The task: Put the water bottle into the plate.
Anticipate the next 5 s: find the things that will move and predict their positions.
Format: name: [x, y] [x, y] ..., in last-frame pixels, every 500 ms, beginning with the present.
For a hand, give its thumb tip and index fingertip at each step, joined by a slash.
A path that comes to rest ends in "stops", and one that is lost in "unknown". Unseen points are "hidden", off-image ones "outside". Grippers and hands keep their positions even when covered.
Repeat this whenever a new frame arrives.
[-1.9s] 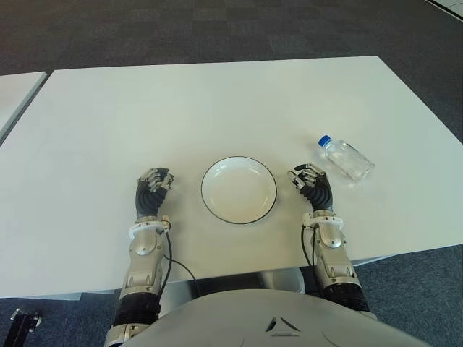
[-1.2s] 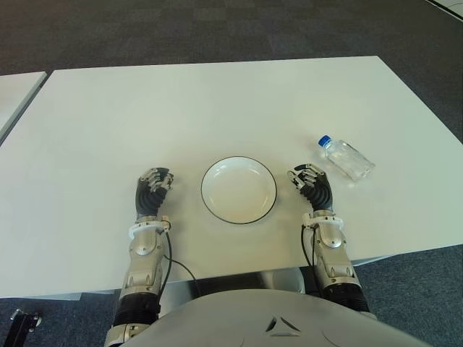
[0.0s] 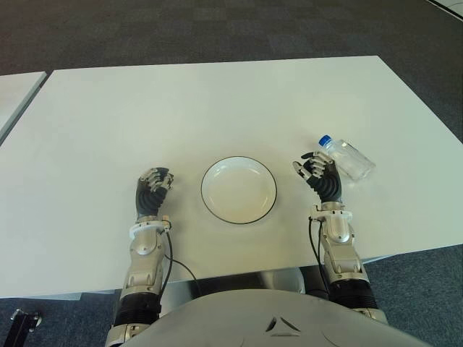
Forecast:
right robot hand: [294, 163]/[302, 157] [299, 150]/[318, 130] [309, 132]/[340, 103] [312, 136]/[341, 113] [315, 139]/[343, 123] [316, 142]/[344, 131] [314, 146]/[343, 134] [313, 151]/[343, 136] [314, 156]/[342, 138] [314, 157]/[344, 140] [315, 155]/[347, 140]

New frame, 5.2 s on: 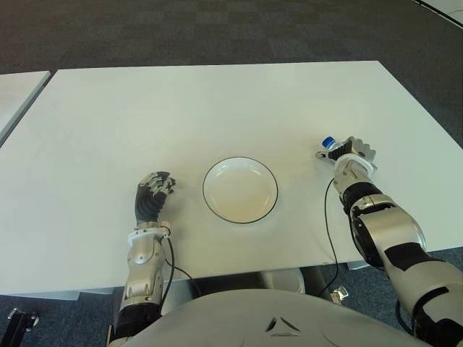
clear water bottle with blue cap: [351, 158] [351, 158] [347, 152] [339, 145] [330, 140] [318, 116] [289, 119] [257, 135] [243, 163] [245, 186] [245, 186]
right robot hand: [316, 155]/[348, 140] [316, 154]/[348, 140] [313, 146]/[343, 134] [305, 140]/[334, 129] [297, 136]/[325, 122] [282, 116]/[312, 96] [257, 127]/[279, 97] [232, 152]/[242, 114] [221, 182]/[221, 143] [225, 210]/[218, 178] [224, 211]/[217, 178]

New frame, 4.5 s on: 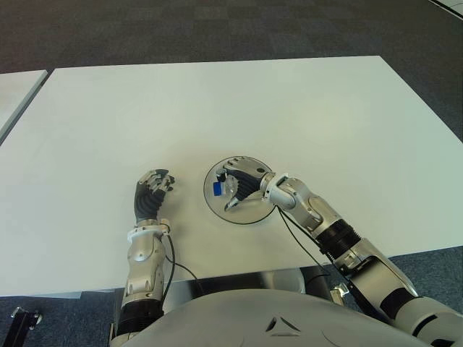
right robot hand: [225, 210]/[218, 178] [224, 211]/[217, 178] [224, 212]/[217, 179] [218, 207]/[212, 177] [214, 202]/[211, 176] [213, 201]/[209, 169] [224, 185]/[224, 144] [236, 178]/[251, 128] [271, 166]/[293, 121] [301, 167]/[328, 133] [307, 169]/[341, 142]

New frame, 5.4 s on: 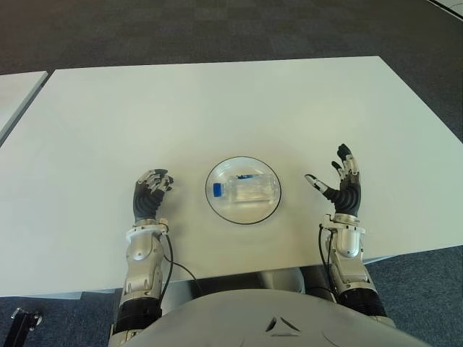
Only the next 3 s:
right robot hand: [305, 176]/[339, 150] [304, 177]/[318, 158] [299, 174]/[304, 160] [292, 170]/[294, 163] stops

